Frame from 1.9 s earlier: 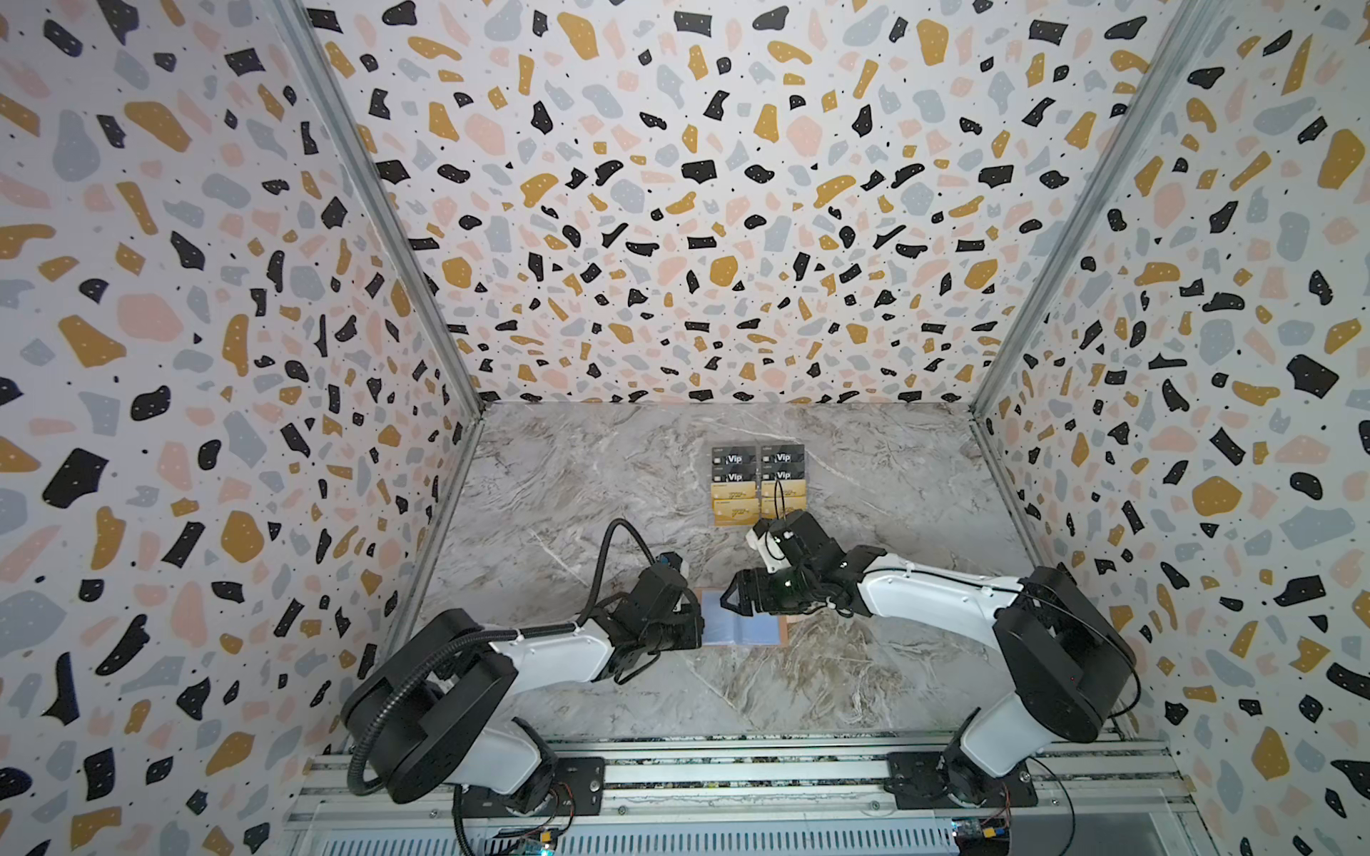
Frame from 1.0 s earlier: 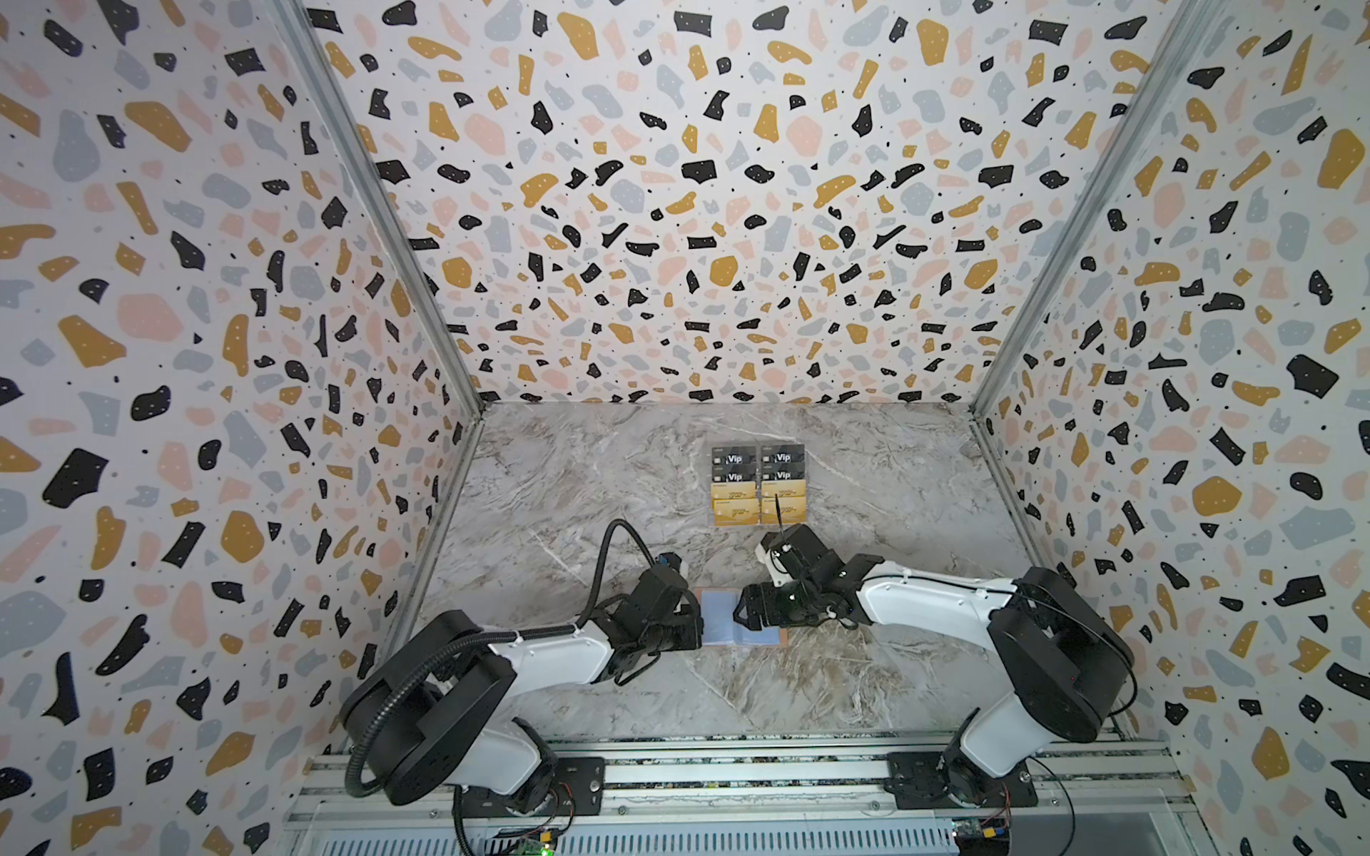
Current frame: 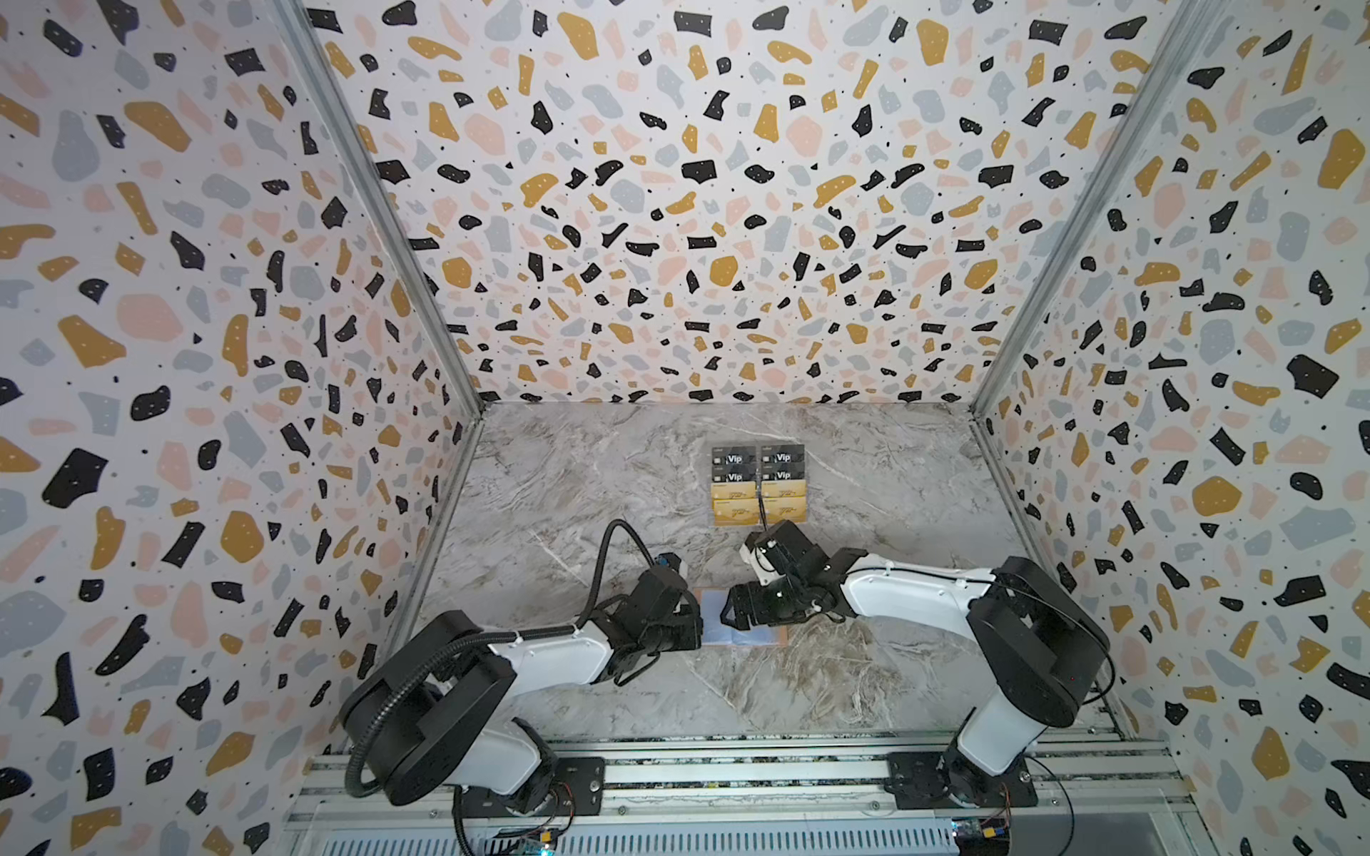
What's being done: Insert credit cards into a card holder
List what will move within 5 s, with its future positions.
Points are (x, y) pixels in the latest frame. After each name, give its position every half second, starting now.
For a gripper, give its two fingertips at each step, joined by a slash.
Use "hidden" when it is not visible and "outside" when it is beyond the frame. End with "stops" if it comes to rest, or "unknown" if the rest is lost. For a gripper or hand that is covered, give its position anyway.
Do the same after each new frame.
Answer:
robot's left gripper: (698, 624)/(702, 624) (698, 624)/(702, 624) (698, 624)/(701, 623) (697, 623)/(701, 623) (697, 623)/(701, 623) (697, 623)/(701, 623) (696, 624)/(700, 624) (694, 625)/(697, 625) (693, 626)/(696, 625) (676, 606)/(688, 604) (700, 608)/(705, 608)
robot's right gripper: (722, 620)/(757, 617) (711, 615)/(743, 618) (716, 611)/(746, 614) (732, 627)/(767, 627) (735, 634)/(773, 632) (731, 634)/(768, 632) (722, 624)/(755, 630) (713, 620)/(743, 628) (702, 609)/(730, 618) (697, 607)/(721, 615) (715, 590)/(730, 594)

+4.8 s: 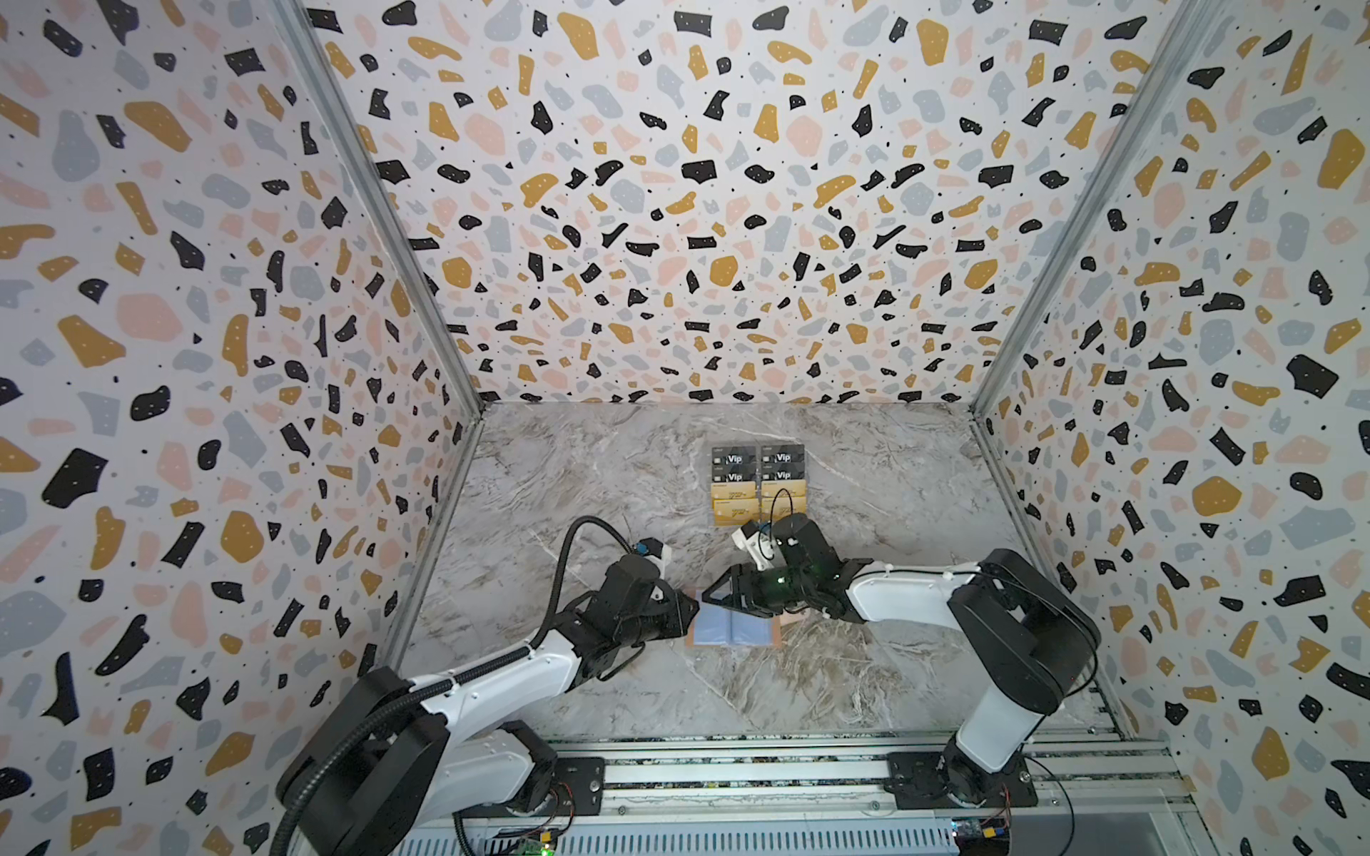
robot's left gripper: (690, 607)/(698, 606) (705, 614)/(707, 614) (699, 617)/(701, 617) (699, 606)/(705, 605) (680, 587)/(692, 584) (654, 586)/(671, 582) stops
robot's right gripper: (705, 596)/(722, 602) (720, 609)/(732, 612) (739, 618)/(752, 619) (736, 598)/(748, 598) (717, 501)/(737, 487) (704, 468)/(720, 447) (720, 480)/(730, 455) (735, 511)/(740, 492) (733, 512)/(737, 494) stops

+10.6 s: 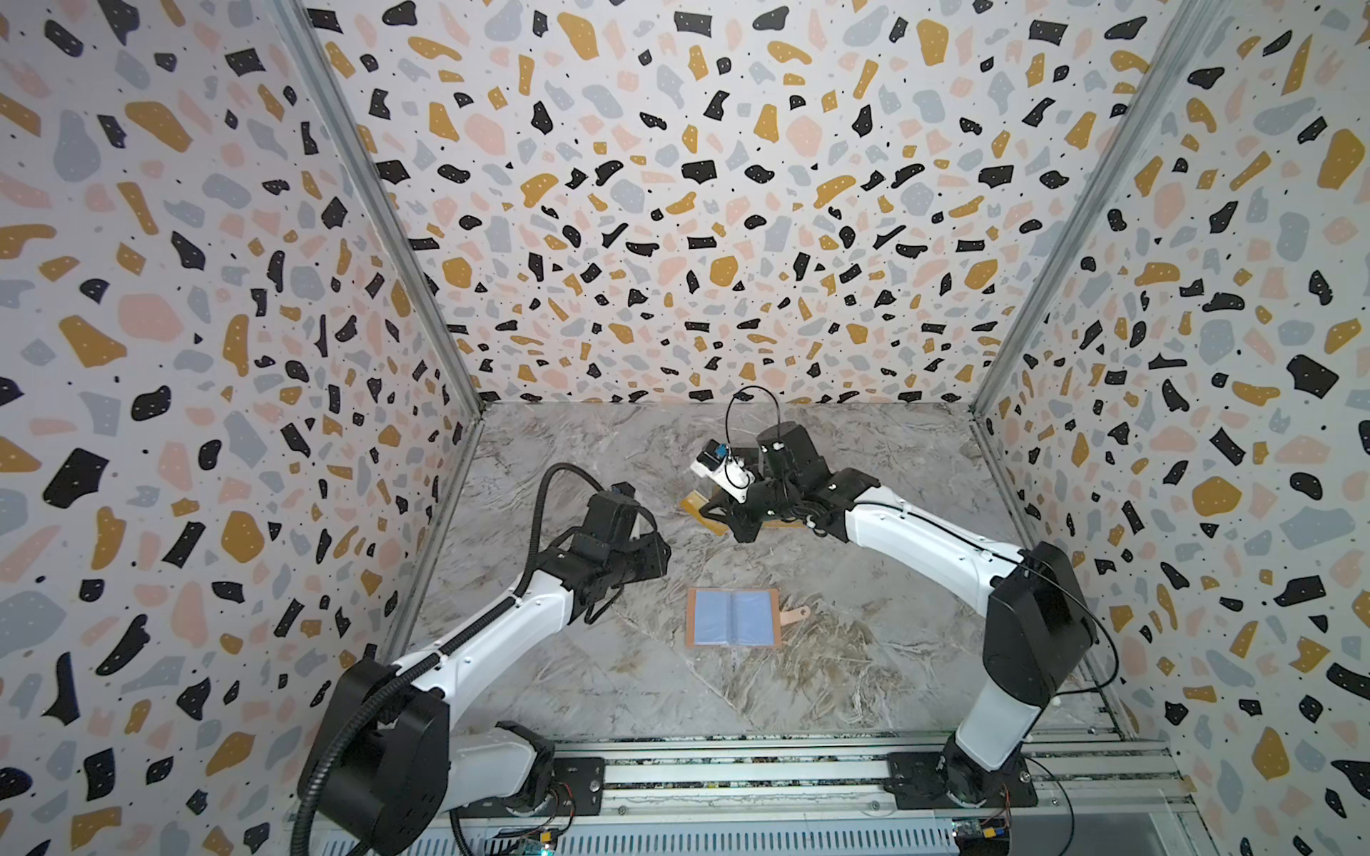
gold credit card: (706, 514) (725, 568) (733, 587) (738, 601) (744, 615) stops
robot's left gripper: (648, 555)/(668, 551) (649, 561)/(669, 559) (698, 599)/(709, 600) (699, 608)/(704, 609) (703, 607)/(704, 607) (702, 611)/(703, 611) (702, 611)/(703, 611) (700, 616)/(701, 616) stops
robot's right gripper: (702, 512)/(702, 512) (720, 566)/(720, 566) (743, 611)/(743, 611) (744, 606)/(744, 606) (743, 612)/(743, 612) stops

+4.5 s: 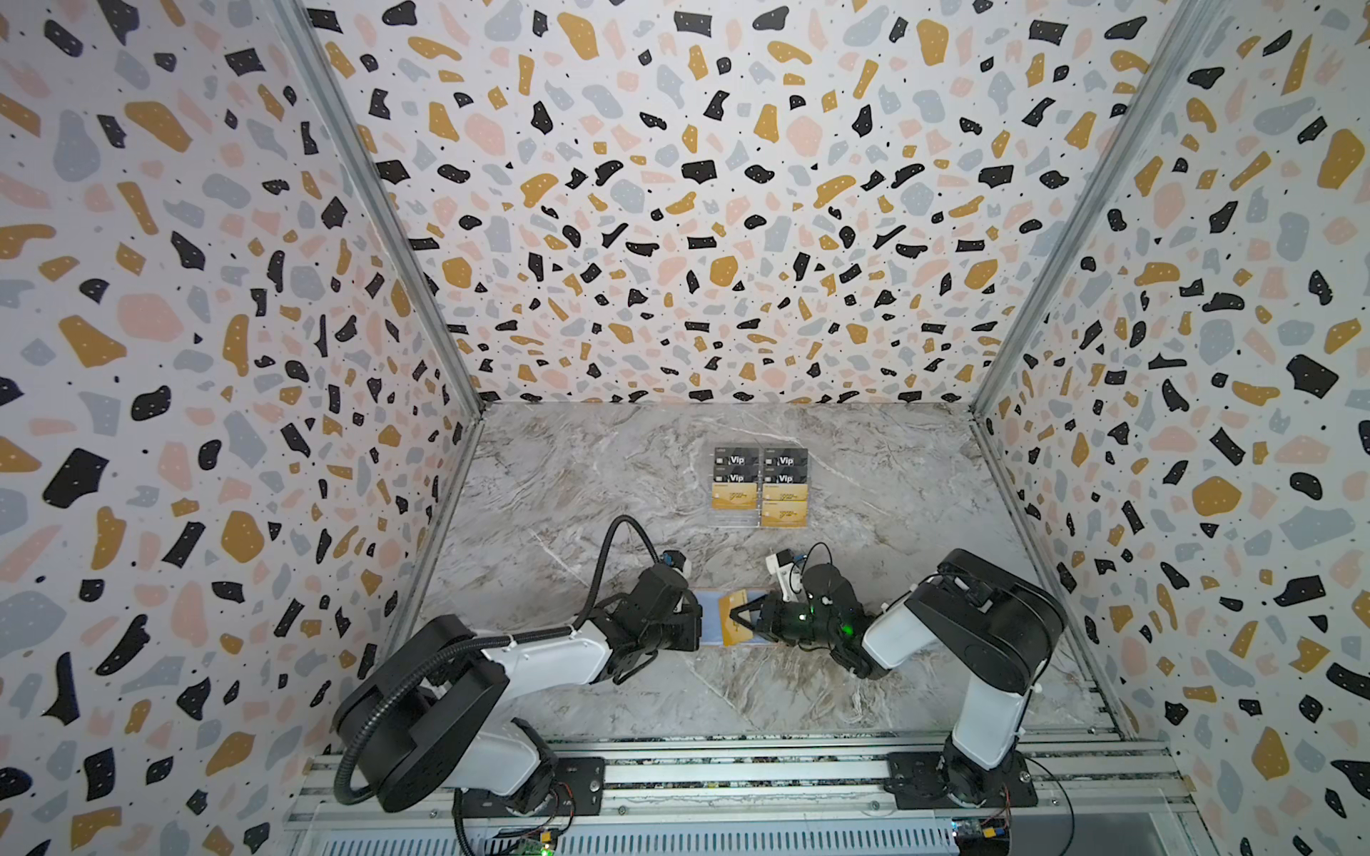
robot's left gripper: (698, 621)/(699, 621) (698, 622)/(699, 622) (698, 622)/(699, 622) (698, 623)/(698, 623) (697, 623)/(698, 623) (697, 623)/(698, 623) (695, 626)/(696, 626) (691, 618)/(692, 618) (665, 615)/(678, 613) stops
robot's right gripper: (732, 614)/(732, 614) (732, 612)/(733, 612) (729, 612)/(729, 612) (726, 604)/(726, 604) (725, 606)/(725, 606) (722, 605)/(722, 605) (720, 604)/(721, 604) (715, 605)/(716, 605) (715, 605)/(716, 605) (709, 602)/(716, 603) (705, 599)/(724, 598)

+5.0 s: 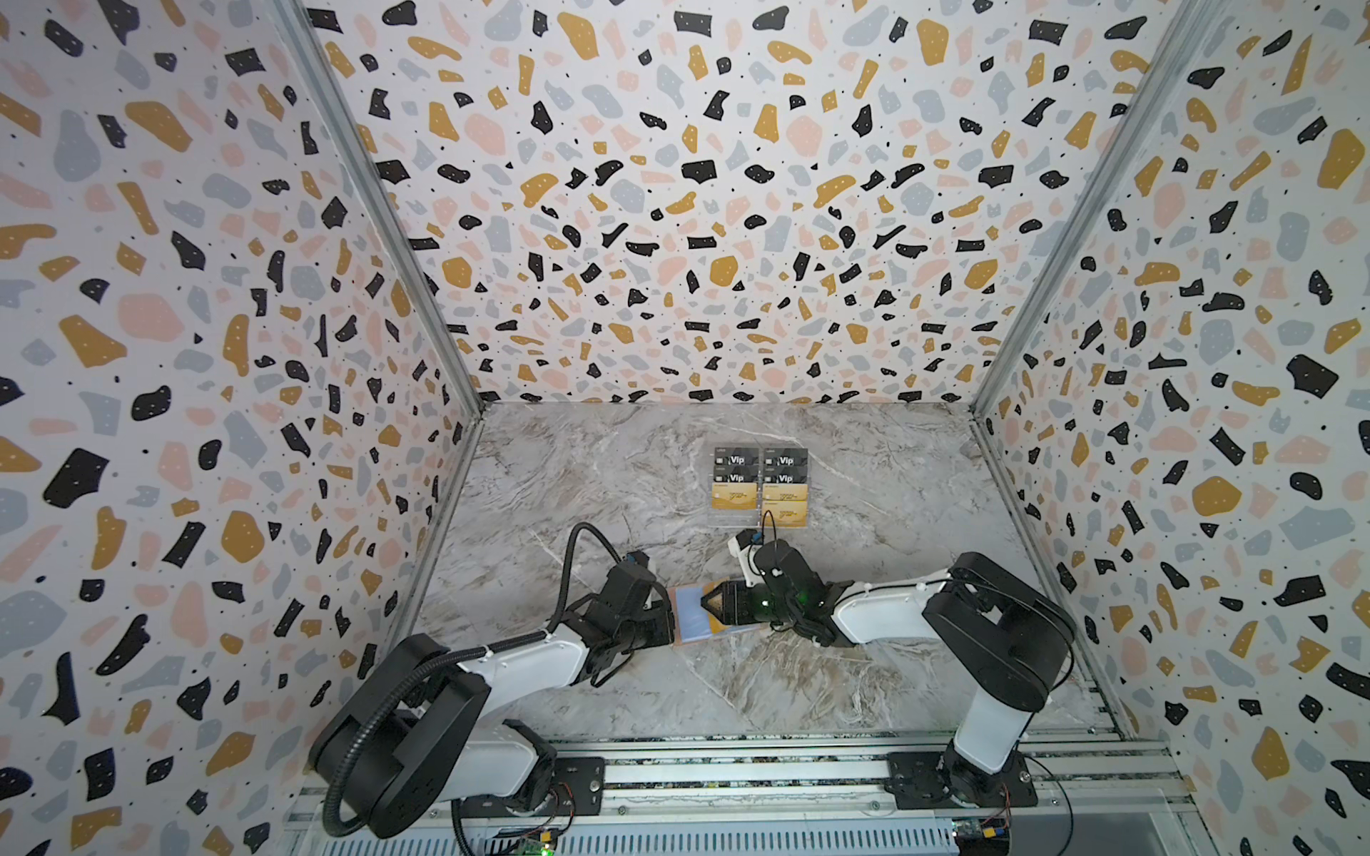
robot's right gripper: (705, 599)/(724, 598) (706, 599)/(731, 595) (710, 601)/(738, 595) (713, 601)/(742, 594) (719, 601)/(748, 595) (715, 600)/(744, 594) (716, 599)/(745, 593) (717, 598)/(744, 596) (719, 595)/(747, 595) (722, 599)/(751, 597) (726, 610)/(755, 607)

